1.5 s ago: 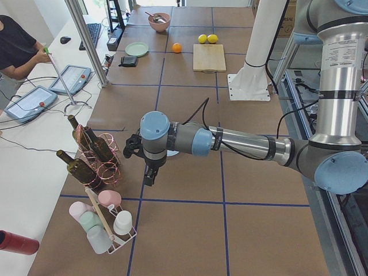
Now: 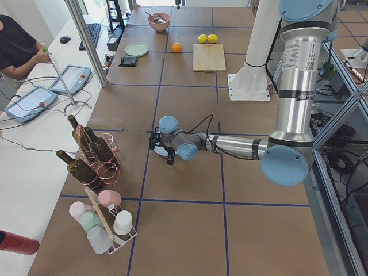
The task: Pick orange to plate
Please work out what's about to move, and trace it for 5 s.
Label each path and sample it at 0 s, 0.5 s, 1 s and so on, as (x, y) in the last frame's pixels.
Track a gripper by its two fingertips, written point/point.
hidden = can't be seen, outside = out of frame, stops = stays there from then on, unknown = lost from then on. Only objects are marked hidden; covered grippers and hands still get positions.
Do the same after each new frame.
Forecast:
light blue plate: (167, 146) (170, 131) (173, 117) (177, 100) (181, 84) stops
left gripper: (170, 164)/(171, 161) (168, 150)/(169, 146) (166, 135)/(167, 132) (170, 114)/(172, 111) (177, 93)/(178, 91) (178, 93)/(179, 91) (177, 93)/(178, 90) (177, 93)/(178, 90) (177, 93)/(178, 90) (177, 93)/(178, 90) (175, 90)/(176, 87)
right gripper: (177, 9)/(179, 9) (178, 10)/(180, 10) (179, 10)/(181, 10) (179, 11)/(181, 11) (178, 12)/(180, 12) (177, 15)/(179, 15) (172, 31)/(174, 29) (172, 44)/(173, 42) (174, 48)/(175, 45) (176, 50)/(177, 46) (177, 51)/(178, 47)

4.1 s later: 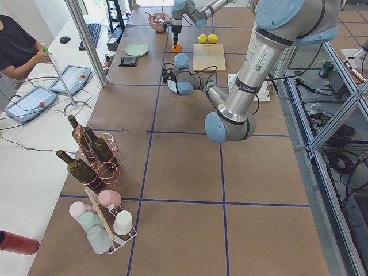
left gripper: (177, 93)/(178, 90) (177, 93)/(178, 90) (175, 89)/(176, 86) (172, 84)/(173, 82) (169, 85)/(170, 82) (166, 88)/(167, 85) (165, 89)/(167, 86) (165, 90)/(166, 87) (165, 91)/(166, 88) (162, 107)/(163, 104) (157, 128)/(159, 126)
right gripper: (175, 49)/(175, 46) (177, 50)/(177, 47) (177, 51)/(177, 48) (177, 52)/(177, 49) (180, 62)/(180, 58) (184, 74)/(185, 71) (184, 79)/(185, 75) (183, 80)/(184, 76) (182, 81)/(183, 78) (182, 64)/(184, 61) (183, 41)/(185, 39)

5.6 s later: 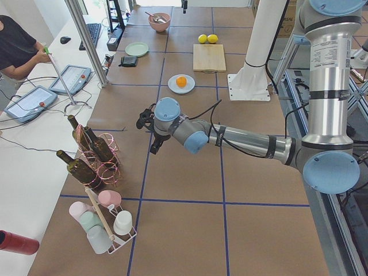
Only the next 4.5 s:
reacher stick with green handle: (60, 78) (60, 78) (60, 78) (61, 78) (63, 76) (66, 75) (68, 73) stops
left gripper: (152, 154)/(155, 151) (159, 165)/(161, 162) (165, 177)/(167, 174) (171, 189)/(172, 185) (169, 190)/(171, 187) (168, 191)/(170, 188) (166, 190)/(168, 187) stops
right gripper: (183, 13)/(186, 13) outside outside outside outside outside (189, 6)/(191, 6) stops

